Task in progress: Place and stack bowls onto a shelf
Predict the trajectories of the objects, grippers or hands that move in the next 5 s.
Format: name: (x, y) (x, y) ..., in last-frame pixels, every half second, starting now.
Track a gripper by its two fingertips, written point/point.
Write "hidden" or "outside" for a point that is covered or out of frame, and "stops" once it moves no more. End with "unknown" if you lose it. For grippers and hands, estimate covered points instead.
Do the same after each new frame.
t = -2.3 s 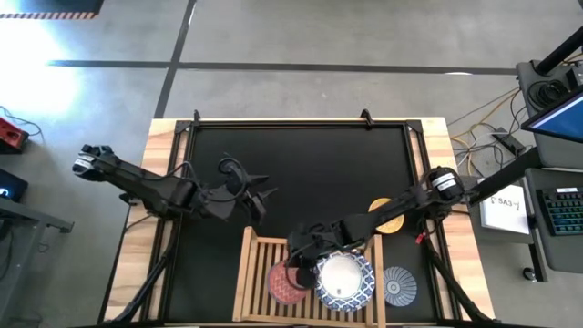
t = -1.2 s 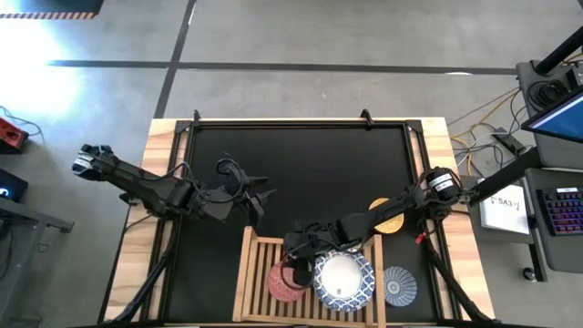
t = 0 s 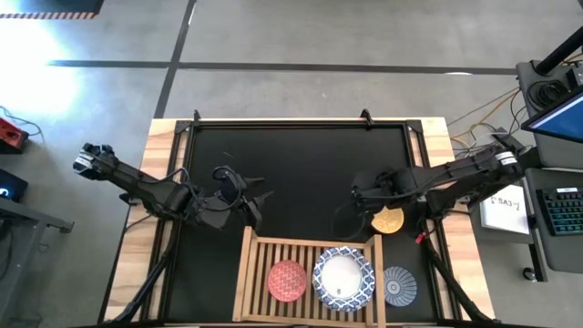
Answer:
yellow patterned bowl: (386, 216) (386, 216) (386, 216) (384, 216) (383, 217) (369, 208) (336, 180) (304, 168) (287, 165) (274, 163) (271, 160)
left gripper: (266, 179)/(273, 191) (265, 179)/(273, 191) (265, 179)/(273, 191) (265, 179)/(273, 191) (265, 179)/(273, 191) (266, 179)/(274, 192) (266, 179)/(276, 192) (259, 168)/(272, 180) (254, 163)/(269, 173) (250, 158)/(266, 169) (251, 156)/(262, 167)
right gripper: (363, 210)/(374, 214) (371, 214)/(382, 219) (375, 216)/(385, 221) (373, 216)/(383, 221) (372, 216)/(380, 221) (363, 208)/(370, 214) (340, 185)/(345, 192) (310, 176)/(314, 182) (295, 172)/(299, 178) (284, 168)/(288, 174) (281, 166)/(286, 172)

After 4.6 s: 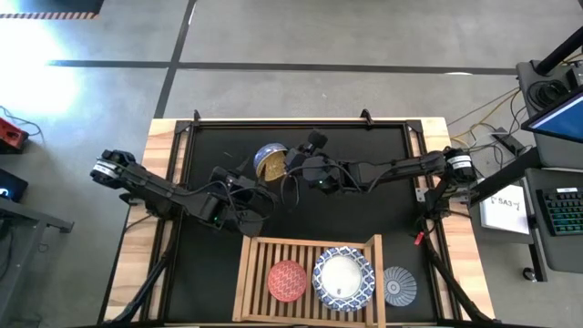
yellow patterned bowl: (271, 162) (271, 160) (275, 169) (284, 183) (293, 203) (293, 241) (287, 278) (287, 288) (285, 286) stops
left gripper: (249, 158)/(265, 169) (251, 155)/(261, 167) (258, 162)/(264, 171) (268, 172)/(273, 180) (278, 190)/(283, 196) (280, 230)/(288, 229) (271, 280)/(278, 278) (273, 293)/(280, 292) (271, 292)/(277, 291) (269, 289)/(275, 287) (270, 287)/(278, 287)
right gripper: (281, 167)/(286, 173) (281, 165)/(286, 172) (283, 167)/(287, 175) (293, 171)/(296, 182) (312, 176)/(315, 190) (336, 189)/(344, 200) (350, 222)/(361, 230) (357, 244)/(369, 250) (357, 245)/(369, 251) (359, 243)/(371, 249) (377, 247)/(388, 254)

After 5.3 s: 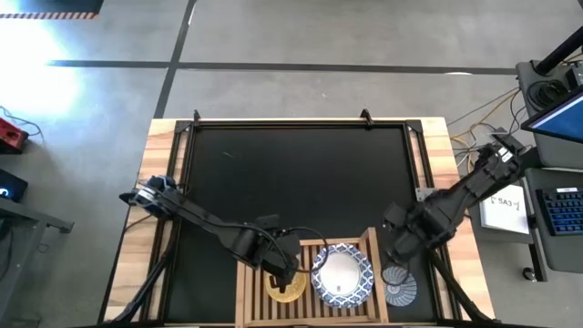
grey striped bowl with pink outside: (398, 286) (398, 286) (398, 285) (399, 283) (398, 280) (396, 254) (382, 215) (354, 187) (332, 174) (323, 175) (319, 182)
left gripper: (271, 286)/(281, 288) (271, 284)/(282, 290) (272, 284)/(283, 290) (273, 284)/(283, 290) (273, 282)/(283, 289) (272, 279)/(282, 286) (277, 270)/(285, 279) (298, 256)/(297, 269) (318, 235)/(312, 250) (321, 214)/(319, 229) (318, 200)/(319, 215)
right gripper: (390, 258)/(401, 265) (388, 275)/(402, 282) (391, 276)/(402, 283) (394, 277)/(402, 283) (395, 275)/(403, 281) (396, 252)/(403, 258) (385, 217)/(392, 223) (362, 193)/(367, 200) (343, 185)/(347, 191) (334, 187)/(337, 194) (330, 192)/(334, 198)

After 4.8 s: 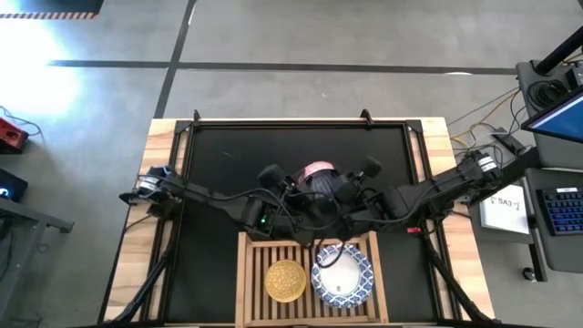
grey striped bowl with pink outside: (320, 180) (318, 185) (322, 203) (314, 223) (295, 268) (287, 283) stops
left gripper: (319, 202)/(321, 218) (316, 198)/(318, 211) (312, 205)/(314, 212) (303, 221)/(309, 224) (280, 272)/(287, 272) (271, 293)/(278, 291) (269, 295)/(276, 293) (271, 295)/(278, 293) (270, 296)/(279, 293) (266, 294)/(278, 290) (256, 287)/(269, 282)
right gripper: (331, 191)/(334, 198) (329, 192)/(332, 199) (329, 195)/(332, 208) (343, 205)/(348, 220) (353, 210)/(359, 224) (356, 213)/(363, 227) (357, 217)/(364, 231) (356, 219)/(363, 233) (356, 219)/(362, 233) (357, 216)/(363, 230) (358, 215)/(365, 228)

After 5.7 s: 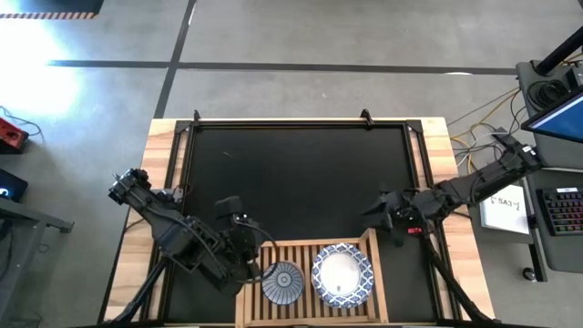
left gripper: (242, 278)/(256, 271) (243, 273)/(258, 266) (246, 266)/(259, 258) (243, 212)/(251, 218) (241, 187)/(246, 199) (241, 187)/(245, 199) (241, 187)/(245, 199) (242, 187)/(245, 200) (247, 182)/(249, 194) (247, 169)/(249, 180) (238, 162)/(241, 174)
right gripper: (361, 214)/(369, 226) (361, 213)/(365, 224) (363, 189)/(362, 198) (363, 189)/(362, 198) (366, 186)/(365, 196) (376, 169)/(373, 178) (391, 148)/(385, 154) (405, 133)/(398, 137) (412, 127)/(404, 130) stops

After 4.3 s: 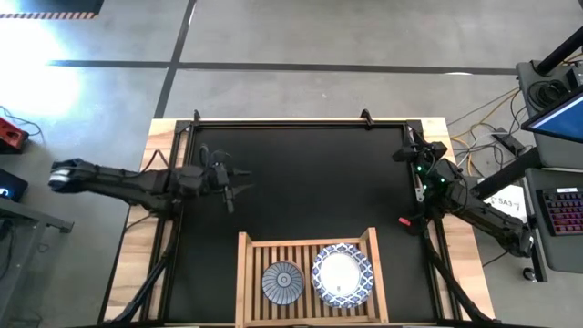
left gripper: (251, 172)/(254, 184) (240, 163)/(242, 175) (235, 160)/(238, 171) (230, 158)/(233, 168) (222, 154)/(227, 163) stops

